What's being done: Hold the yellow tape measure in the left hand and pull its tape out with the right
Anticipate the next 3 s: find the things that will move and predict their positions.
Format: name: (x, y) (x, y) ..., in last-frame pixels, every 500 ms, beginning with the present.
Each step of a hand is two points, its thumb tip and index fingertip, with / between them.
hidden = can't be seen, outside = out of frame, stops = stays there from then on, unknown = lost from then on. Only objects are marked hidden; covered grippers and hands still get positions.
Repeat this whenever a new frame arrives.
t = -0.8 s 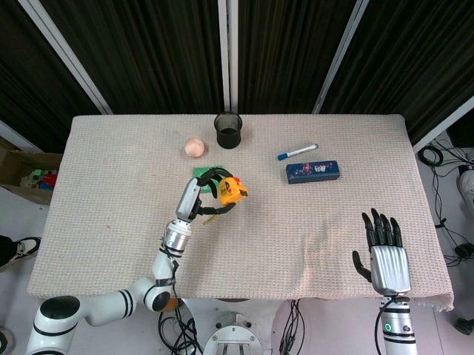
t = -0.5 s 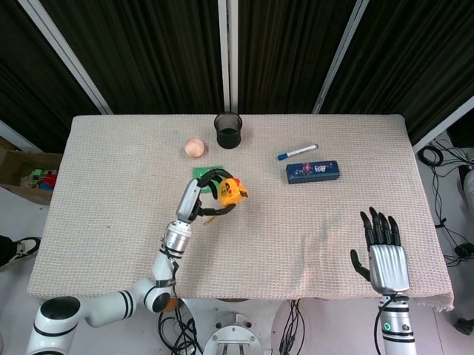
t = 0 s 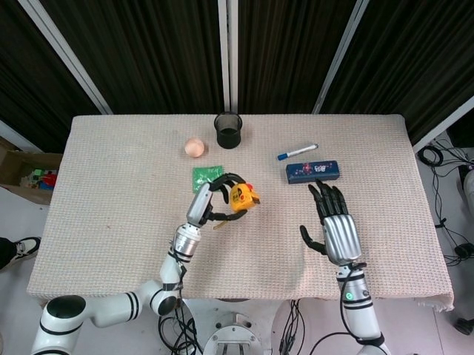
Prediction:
right robot hand: (301, 226)/(310, 185) (273, 217)/(282, 171) (261, 210)/(269, 162) (260, 205)/(269, 158) (263, 199)/(264, 172) (264, 195)/(260, 189) (273, 190)/(269, 188)

